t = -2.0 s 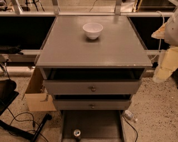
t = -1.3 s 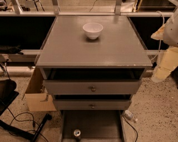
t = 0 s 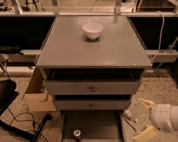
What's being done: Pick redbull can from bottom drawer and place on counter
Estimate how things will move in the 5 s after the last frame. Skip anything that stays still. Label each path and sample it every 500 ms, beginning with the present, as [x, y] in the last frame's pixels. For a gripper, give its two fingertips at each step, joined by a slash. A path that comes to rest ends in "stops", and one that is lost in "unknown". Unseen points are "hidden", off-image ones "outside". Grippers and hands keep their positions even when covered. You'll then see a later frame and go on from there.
robot gripper with yellow fingers: [139, 100]/[132, 139] [137, 106]/[128, 141] [128, 108]/[119, 141] [114, 108]/[107, 140] [100, 109]/[95, 139] [97, 111]/[92, 140] [93, 113]/[88, 141] [88, 115]/[85, 141] [84, 118]/[83, 141] [81, 121]/[81, 141] [76, 125]/[76, 141]

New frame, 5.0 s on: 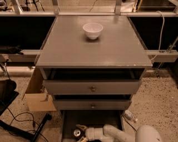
blue and silver Red Bull can: [78, 135] [77, 136] [77, 137] [83, 137] [89, 136] [97, 133] [107, 124] [111, 120] [115, 113] [131, 89] [143, 63]
robot gripper with yellow fingers: [76, 125]/[76, 141] [73, 131]/[73, 140] [73, 132]/[73, 140] [79, 131]/[78, 139] [85, 129]/[84, 138] [92, 125]/[91, 133] [104, 115]/[101, 123] [108, 111]/[105, 118] [113, 103]/[109, 110] [129, 79]/[124, 85] [142, 54]/[137, 59]

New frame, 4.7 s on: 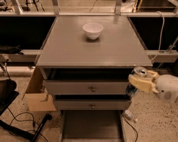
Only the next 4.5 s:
blue and silver Red Bull can: [136, 82] [147, 54] [147, 34] [142, 30] [135, 33] [131, 38] [130, 39] stops
robot gripper with yellow fingers: [135, 72]/[129, 77] [145, 45]/[140, 49] [146, 26]/[141, 29] [140, 23]/[135, 25] [133, 26]/[129, 29] [128, 31]/[125, 33] [128, 32]/[124, 35] [128, 32]/[123, 35] [132, 30]/[122, 36] [138, 28]/[120, 38]

